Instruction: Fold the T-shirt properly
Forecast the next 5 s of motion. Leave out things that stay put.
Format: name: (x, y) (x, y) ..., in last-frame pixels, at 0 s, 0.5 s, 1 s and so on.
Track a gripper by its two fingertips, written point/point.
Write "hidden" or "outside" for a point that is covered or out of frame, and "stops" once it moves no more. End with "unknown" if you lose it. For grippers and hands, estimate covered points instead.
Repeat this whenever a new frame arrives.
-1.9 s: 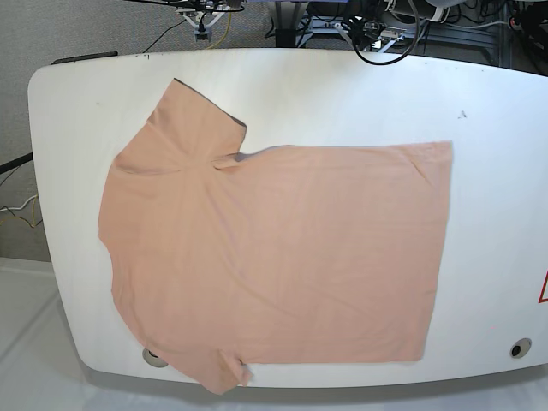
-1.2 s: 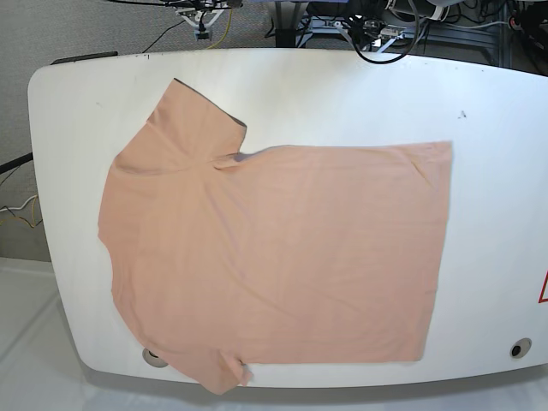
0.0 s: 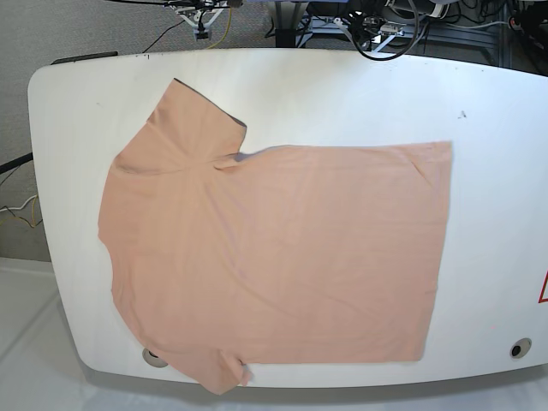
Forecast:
robot's left gripper: (354, 39)/(353, 39) (354, 39)/(353, 39) (353, 39)/(353, 39) (354, 38)/(354, 38) (355, 36)/(352, 36) (355, 35)/(353, 34) (355, 34)/(354, 34) (366, 23)/(365, 23) (366, 29)/(363, 28) (363, 20)/(362, 20) (379, 26)/(378, 26)
robot's right gripper: (209, 5)/(208, 5) (209, 4)/(208, 4) (208, 2)/(208, 2) (208, 3)/(208, 3) (207, 4)/(207, 4) (205, 5)/(204, 5) (206, 4)/(205, 4) outside outside outside outside

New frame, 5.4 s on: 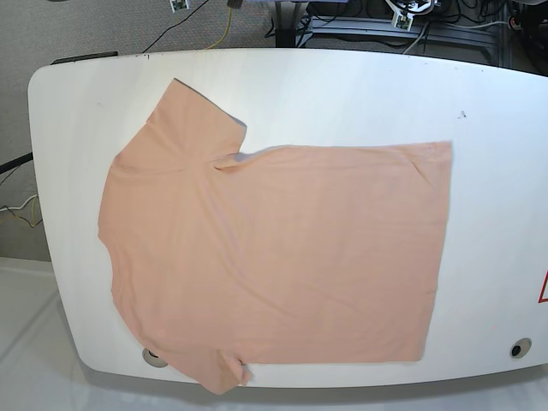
robot's left gripper: (389, 16)/(388, 16) (391, 13)/(390, 12) (409, 13)/(408, 13) (415, 20)/(414, 20) (420, 28)/(419, 28) (422, 38)/(421, 38) (435, 46)/(434, 45) (443, 55)/(440, 54) (451, 83)/(445, 81) (454, 100)/(444, 96) (451, 110)/(431, 102)
robot's right gripper: outside outside outside outside outside/(168, 0) (147, 23)/(146, 24) (129, 54)/(128, 54) (124, 73)/(123, 73) (124, 95)/(119, 95) (158, 98)/(144, 99) (165, 112)/(144, 112)

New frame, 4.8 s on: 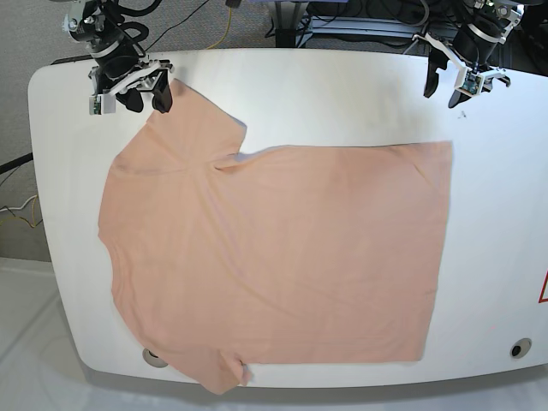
robot's left gripper: (450, 105)/(430, 96) (456, 115)/(437, 107) (460, 123)/(441, 115) (457, 119)/(437, 111) (456, 120)/(437, 113) (456, 119)/(437, 111) (456, 123)/(436, 115) (483, 148)/(463, 144) (502, 155)/(485, 155) (519, 161)/(507, 164) (515, 165)/(502, 172)
robot's right gripper: (167, 111)/(144, 110) (156, 117)/(141, 117) (162, 115)/(144, 114) (178, 122)/(157, 119) (182, 129)/(164, 127) (185, 127)/(167, 125) (185, 120)/(173, 120) (183, 120)/(178, 120) stops

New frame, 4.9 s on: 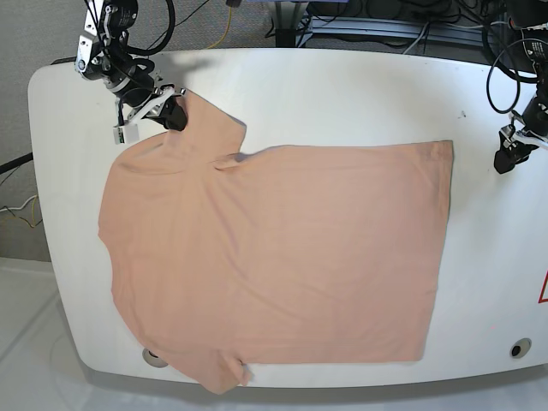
peach T-shirt: (264, 244) (264, 244) (264, 244) (264, 244) (264, 244) (264, 244) (264, 244) (265, 243) (267, 233) (265, 215) (261, 200)
robot's left gripper: (517, 164)/(504, 171) (511, 166)/(498, 173) (491, 156)/(479, 163) (443, 167)/(431, 170) (439, 165)/(428, 169) (433, 160)/(421, 163) (433, 161)/(433, 161) (434, 159)/(434, 159) (435, 143)/(435, 143) (434, 127)/(434, 127) (427, 108)/(427, 108)
robot's right gripper: (180, 124)/(180, 124) (181, 125)/(180, 125) (181, 125)/(181, 125) (181, 126)/(180, 126) (181, 126)/(180, 126) (182, 127)/(181, 126) (182, 126)/(181, 126) (181, 126)/(181, 126) (173, 115)/(172, 115) (170, 93)/(169, 93) (162, 68)/(161, 68)

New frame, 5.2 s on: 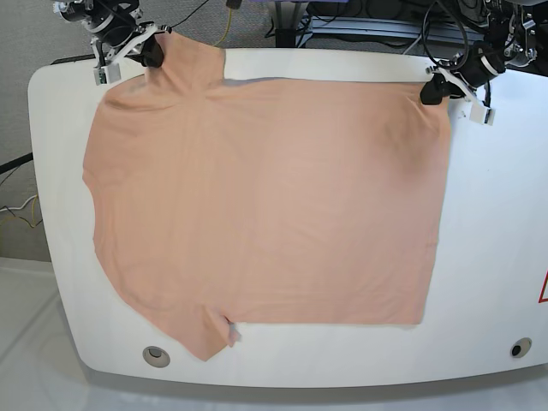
peach T-shirt: (259, 194) (263, 188) (266, 206) (265, 223) (263, 227) (261, 230) (260, 233) stops
robot's left gripper: (428, 104)/(428, 104) (444, 105)/(444, 105) (454, 134)/(453, 134) (451, 166)/(451, 166) (454, 196)/(454, 196) (446, 207)/(446, 207) (447, 215)/(447, 215) (449, 217)/(448, 217) (467, 215)/(445, 214) (471, 225)/(444, 219) (471, 200)/(444, 192)
robot's right gripper: (159, 64)/(158, 64) (158, 71)/(157, 71) (156, 125)/(155, 125) (150, 154)/(149, 154) (147, 177)/(146, 177) (152, 193)/(151, 193) (156, 198)/(155, 198) (151, 193)/(150, 193) (156, 200)/(128, 203) (153, 209)/(123, 215) (122, 203)/(90, 207)

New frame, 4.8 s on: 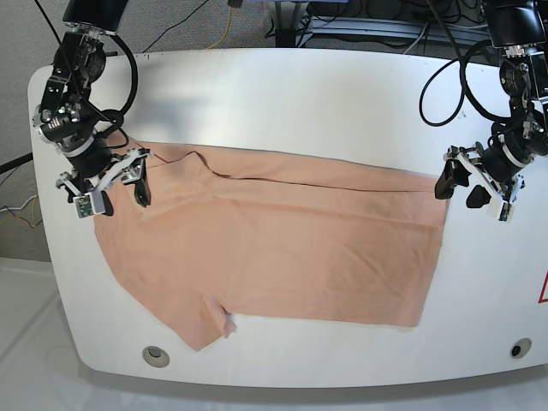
peach T-shirt: (257, 233) (257, 233) (257, 233) (257, 233) (256, 233) (254, 232) (254, 232) (254, 232) (254, 232) (254, 228) (253, 219)
robot's left gripper: (467, 208)/(440, 200) (465, 184)/(439, 178) (464, 179)/(438, 174) (460, 178)/(433, 173) (462, 177)/(436, 174) (461, 175)/(435, 172) (460, 173)/(434, 172) (457, 182)/(433, 184) (442, 180)/(440, 180) (440, 178)/(440, 178) (441, 166)/(440, 166)
robot's right gripper: (149, 204)/(118, 212) (118, 191)/(88, 191) (122, 168)/(94, 167) (115, 166)/(88, 163) (113, 166)/(92, 164) (107, 165)/(105, 165) (107, 166)/(105, 166) (107, 166)/(105, 166) (108, 166)/(105, 166) (108, 165)/(105, 165) (109, 148)/(106, 148)

